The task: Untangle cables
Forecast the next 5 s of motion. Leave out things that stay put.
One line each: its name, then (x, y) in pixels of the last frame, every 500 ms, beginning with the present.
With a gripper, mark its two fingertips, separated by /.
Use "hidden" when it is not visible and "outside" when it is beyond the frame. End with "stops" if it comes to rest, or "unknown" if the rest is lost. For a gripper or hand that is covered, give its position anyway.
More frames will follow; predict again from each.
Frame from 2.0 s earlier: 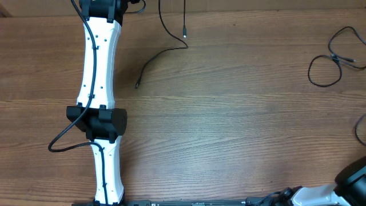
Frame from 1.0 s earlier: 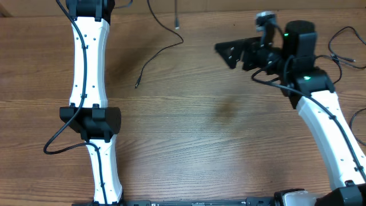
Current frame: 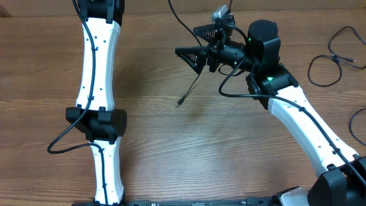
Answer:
black USB cable: (197, 39) (197, 46) (206, 48) (230, 41) (268, 53) (284, 62) (286, 68) (279, 64) (270, 67) (266, 70) (266, 70)
robot's left gripper: outside outside outside outside outside outside outside outside outside outside (21, 50)/(83, 46)
robot's right gripper: (179, 49)/(194, 30) (186, 33)/(186, 33) (204, 23)/(204, 23) (238, 17)/(238, 17) (290, 27)/(290, 27) (311, 30)/(311, 30) (299, 45)/(299, 45) (260, 55)/(263, 56) (259, 31)/(281, 40) (311, 3)/(350, 14) outside

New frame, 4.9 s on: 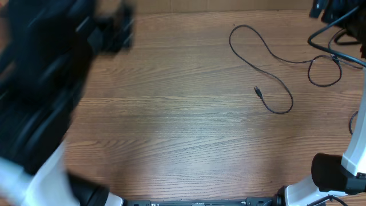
robot's left gripper: (51, 15)/(109, 18) (17, 91)/(78, 82) (20, 86)/(80, 74) (92, 1)/(151, 20) outside (62, 14)/(112, 30) (84, 33)/(122, 42) (107, 45)/(137, 53) (110, 56)/(139, 64) (110, 65)/(139, 72) (104, 128)/(133, 134)
robot's right gripper: outside/(358, 3) outside outside outside (260, 3)/(290, 6) outside/(293, 2) outside/(294, 3) outside outside outside outside

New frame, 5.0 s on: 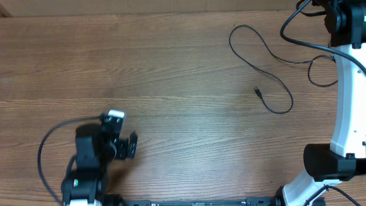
robot's left gripper: (104, 128)/(133, 134) (102, 153)/(132, 157) (106, 155)/(134, 159) stops
robot's right gripper: outside outside outside outside outside outside (292, 41)/(329, 39) (275, 93)/(306, 90) (275, 107)/(307, 103) (275, 110)/(307, 106) (274, 110)/(305, 110)

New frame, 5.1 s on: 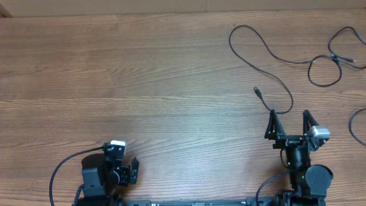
robot's left gripper: (107, 155)/(135, 159) (107, 155)/(135, 159) (107, 155)/(135, 159) (107, 155)/(135, 159) (107, 155)/(135, 159) (107, 155)/(135, 159) (107, 155)/(135, 159) (107, 155)/(135, 159) (103, 137)/(132, 141) (81, 105)/(120, 108) (89, 111)/(129, 118)

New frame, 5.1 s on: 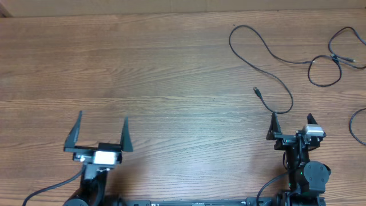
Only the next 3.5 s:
robot's left gripper: (84, 111)/(125, 116) (80, 113)/(118, 113) (97, 120)/(128, 121) (96, 119)/(128, 122) (99, 117)/(130, 123) (92, 122)/(123, 120) stops

